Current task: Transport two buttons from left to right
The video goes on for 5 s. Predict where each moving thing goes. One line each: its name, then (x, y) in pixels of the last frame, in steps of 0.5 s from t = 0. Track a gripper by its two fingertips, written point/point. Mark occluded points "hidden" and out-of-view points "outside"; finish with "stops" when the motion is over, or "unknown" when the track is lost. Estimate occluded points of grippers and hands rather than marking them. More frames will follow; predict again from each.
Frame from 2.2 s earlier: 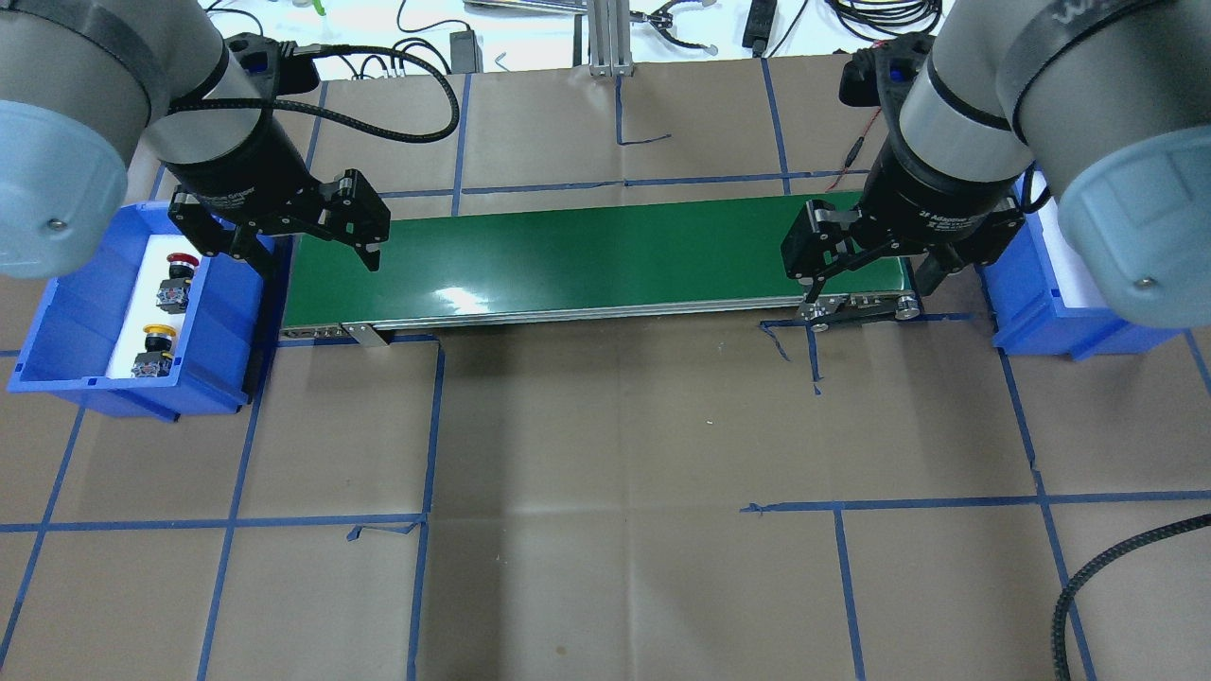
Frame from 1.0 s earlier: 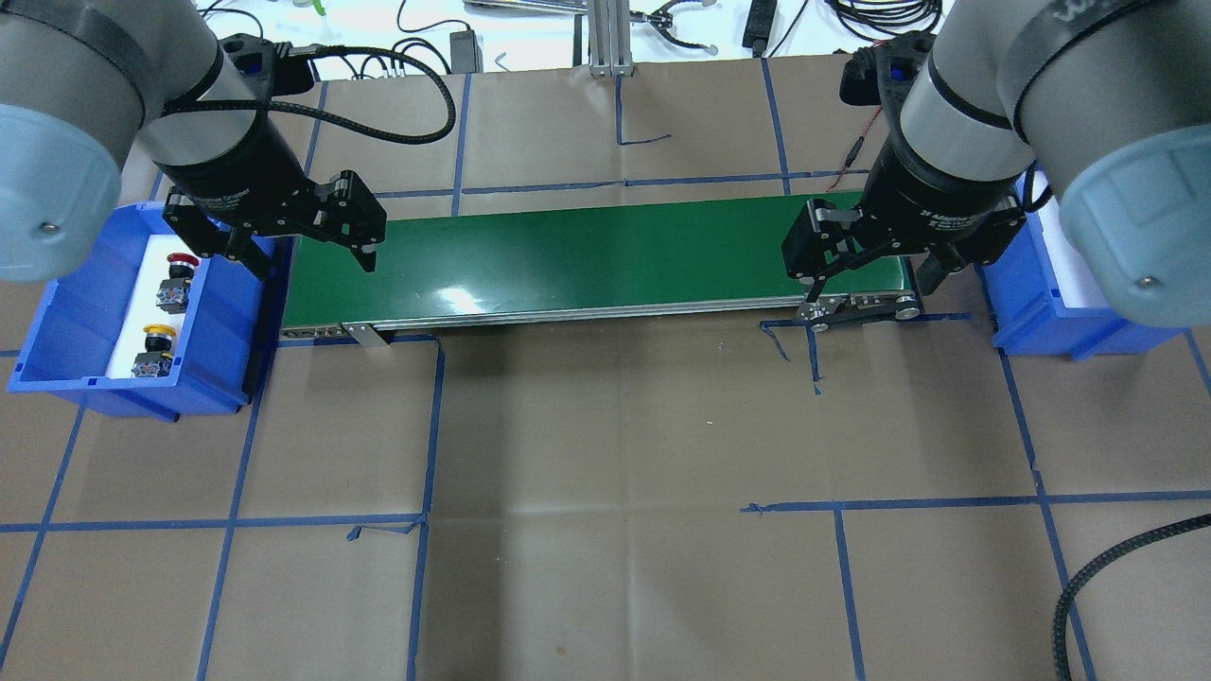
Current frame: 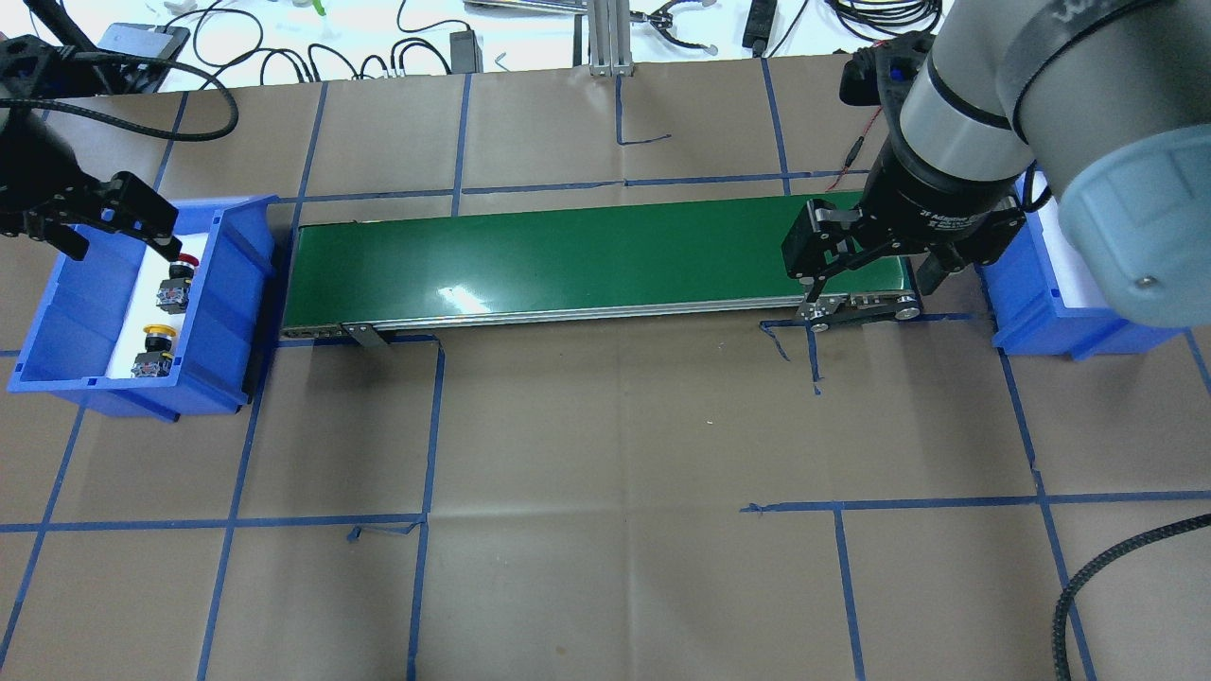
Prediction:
yellow-capped push button: (155, 350) (155, 350) (155, 350) (155, 350) (155, 350) (155, 350) (149, 346) (135, 336) (128, 322) (176, 276) (224, 229)
robot's left gripper: (90, 253)/(177, 253) outside/(65, 292) (18, 314)/(92, 316) (75, 344)/(145, 345) (105, 351)/(170, 351) (122, 348)/(186, 348) (137, 355)/(195, 355) (152, 355)/(181, 354) (112, 319)/(142, 318) (59, 262)/(91, 262) (164, 203)/(198, 203)

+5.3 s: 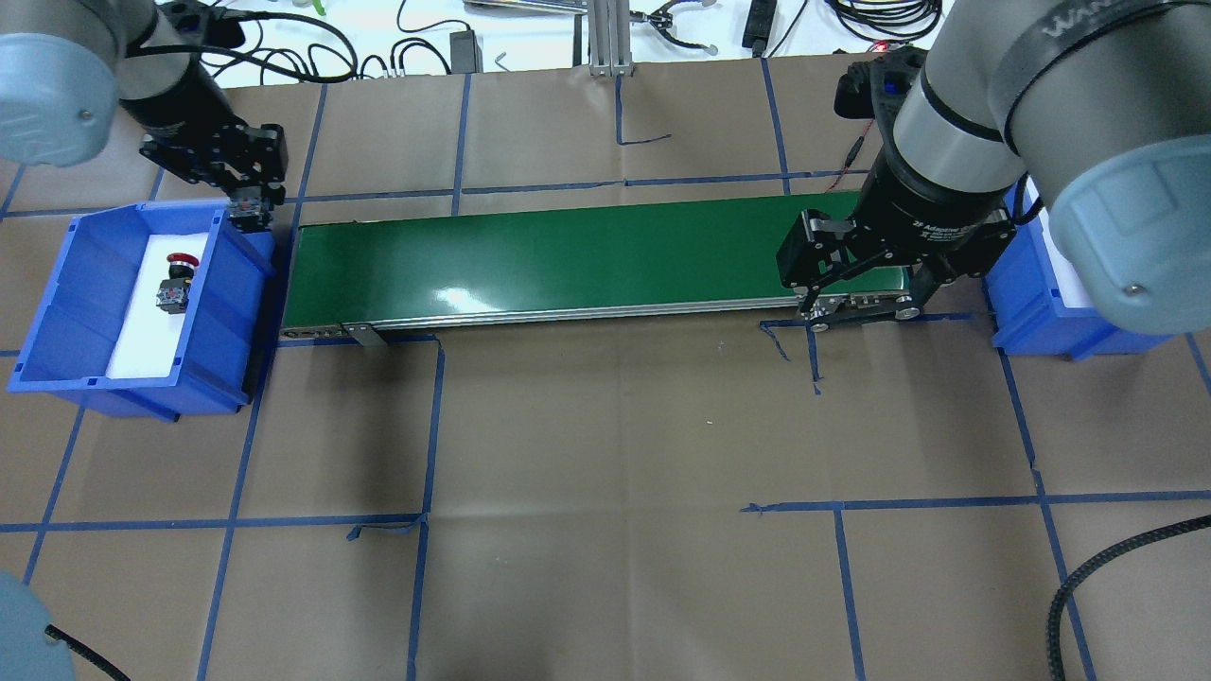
yellow-capped push button: (250, 204) (317, 229) (366, 244) (388, 248) (405, 250) (422, 251) (439, 248) (458, 246) (475, 244) (493, 244) (508, 242)
robot's left gripper: (247, 200)/(281, 199) (327, 229)/(357, 228) (358, 241)/(387, 241) (365, 246)/(401, 245) (330, 225)/(399, 225) (279, 201)/(358, 201) (179, 198)/(259, 200) (51, 225)/(128, 227) (41, 226)/(114, 225) (79, 233)/(147, 233) (121, 253)/(184, 254)

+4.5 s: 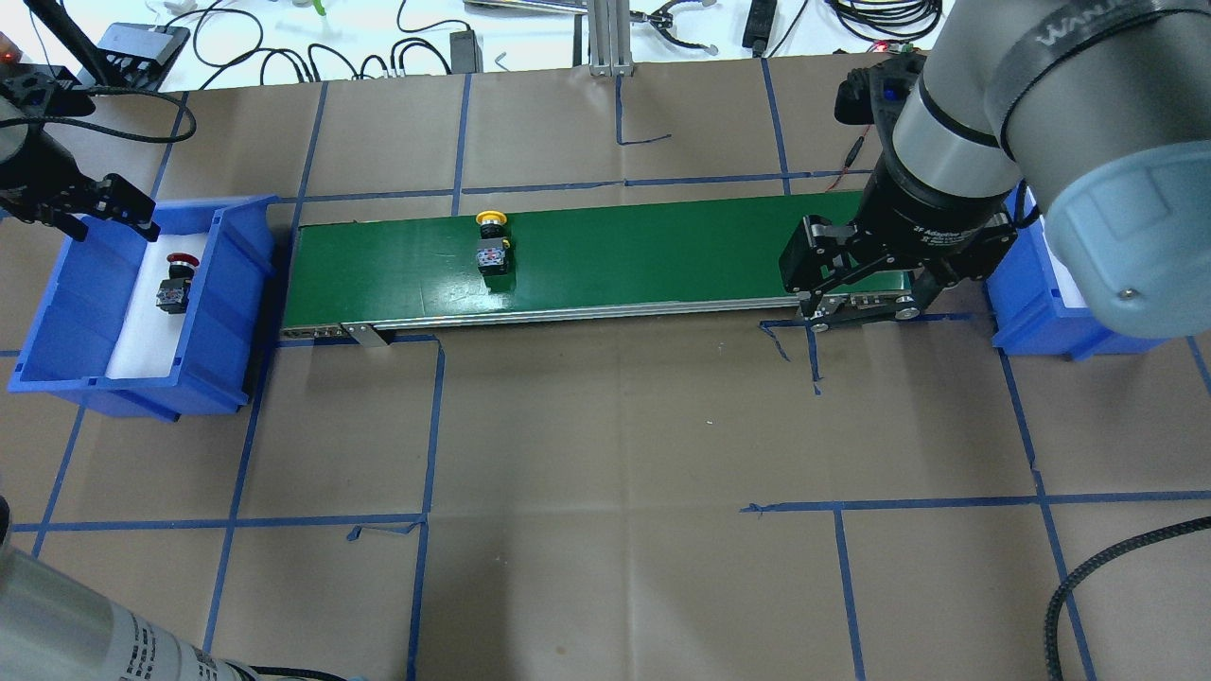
yellow-capped push button: (494, 244) (509, 242) (525, 241) (541, 240) (558, 238) (574, 236) (592, 236) (607, 236) (626, 234) (642, 232) (658, 232)
red-capped push button: (176, 282) (176, 282) (176, 282) (176, 282) (177, 279) (169, 274) (115, 266) (82, 250) (181, 223) (277, 226) (304, 249)
robot's left gripper: (82, 234)/(149, 234) (122, 254)/(185, 255) (151, 276)/(210, 276) (158, 276)/(211, 276) (183, 272)/(204, 271) (166, 262)/(188, 260) (119, 252)/(143, 251) (78, 236)/(105, 233) (171, 207)/(200, 201) (274, 214)/(302, 208) (303, 239)/(329, 235)
robot's right gripper: (809, 306)/(912, 300) (808, 306)/(910, 301) (806, 308)/(907, 302) (800, 291)/(898, 285) (792, 247)/(888, 242) (785, 231)/(879, 226) (778, 212)/(869, 208) (776, 203)/(865, 199) (774, 205)/(863, 201) (773, 208)/(862, 204) (767, 208)/(854, 205)

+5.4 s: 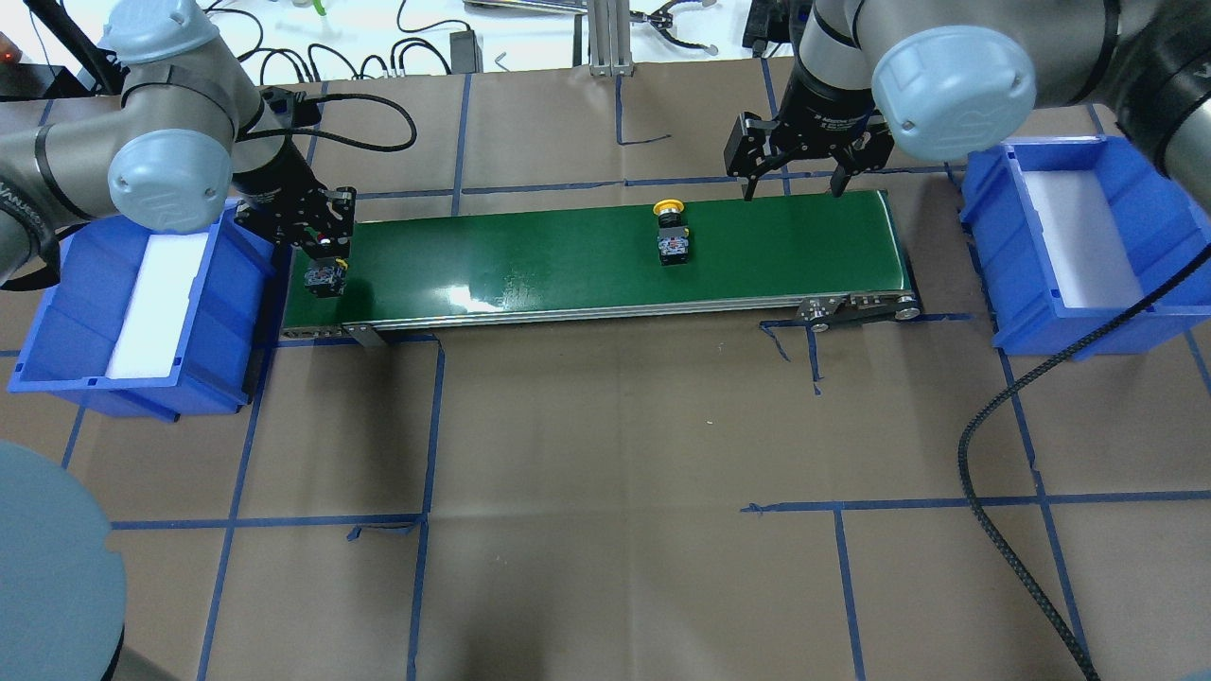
yellow-capped push button: (672, 231) (689, 229) (705, 229) (722, 228) (739, 227) (755, 224) (767, 220) (905, 201) (1065, 180) (1132, 198) (1102, 254)
red-capped push button: (325, 267) (335, 268) (347, 269) (365, 267) (382, 266) (399, 264) (414, 263) (432, 262) (449, 261) (467, 260) (484, 259)
robot's left gripper: (319, 254)/(343, 250) (323, 255)/(347, 253) (317, 257)/(355, 253) (279, 236)/(350, 228) (262, 235)/(343, 228) (264, 251)/(354, 244) (271, 256)/(363, 250) stops
robot's right gripper: (752, 193)/(833, 191) (740, 164)/(817, 160) (738, 169)/(812, 170) (735, 197)/(808, 200) (720, 210)/(789, 214) (718, 217)/(783, 219) (749, 219)/(779, 219) (860, 168)/(893, 164) (1072, 141)/(1108, 134) (1110, 192)/(1144, 187) (1076, 253)/(1106, 247)

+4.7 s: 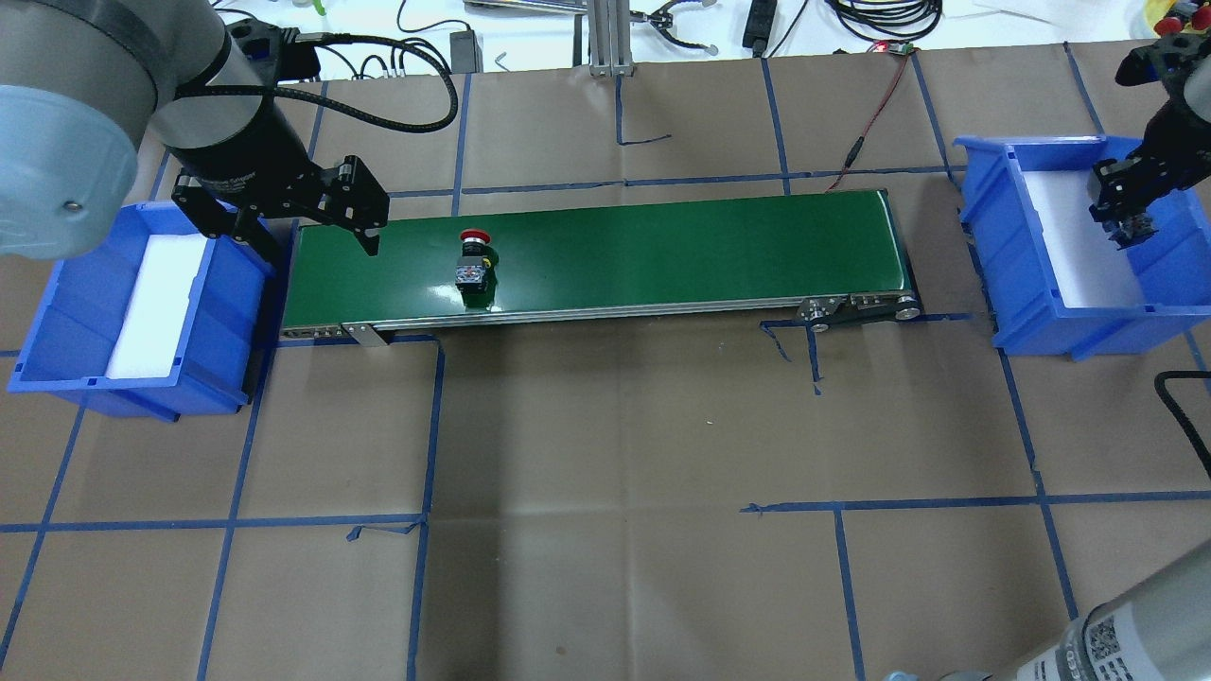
yellow-capped push button: (1126, 218) (1092, 268) (1081, 274) stops
red-capped push button: (473, 259) (490, 259) (508, 257) (526, 257) (544, 256) (561, 255) (578, 253) (595, 252) (613, 251) (631, 250) (648, 250)
robot's right gripper: (1100, 213)/(1132, 207) (1068, 266)/(1098, 262) (1059, 273)/(1088, 270) (1048, 258)/(1115, 249) (1081, 218)/(1158, 207) (1087, 164)/(1180, 159) (915, 116)/(1009, 112) (804, 137)/(897, 133) (796, 145)/(887, 140) stops

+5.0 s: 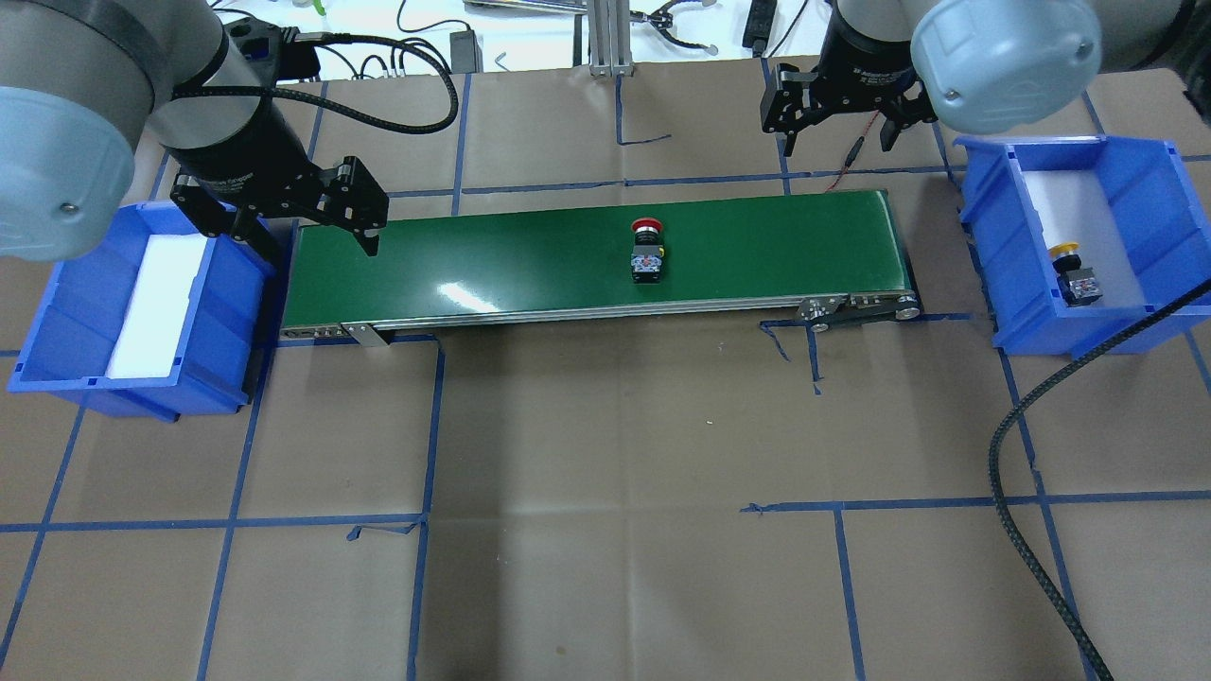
red-capped push button: (647, 250) (665, 249) (683, 248) (700, 246) (717, 246) (737, 244) (761, 237) (787, 228) (864, 177) (1041, 119) (1120, 129)
robot's right gripper: (791, 149)/(881, 145) (782, 160)/(869, 156) (742, 172)/(824, 174) (695, 186)/(769, 188) (691, 208)/(760, 209) (701, 235)/(769, 237) (724, 254)/(786, 257) (773, 245)/(805, 247) (850, 183)/(883, 184) (1069, 104)/(1106, 98) (1113, 143)/(1149, 141)

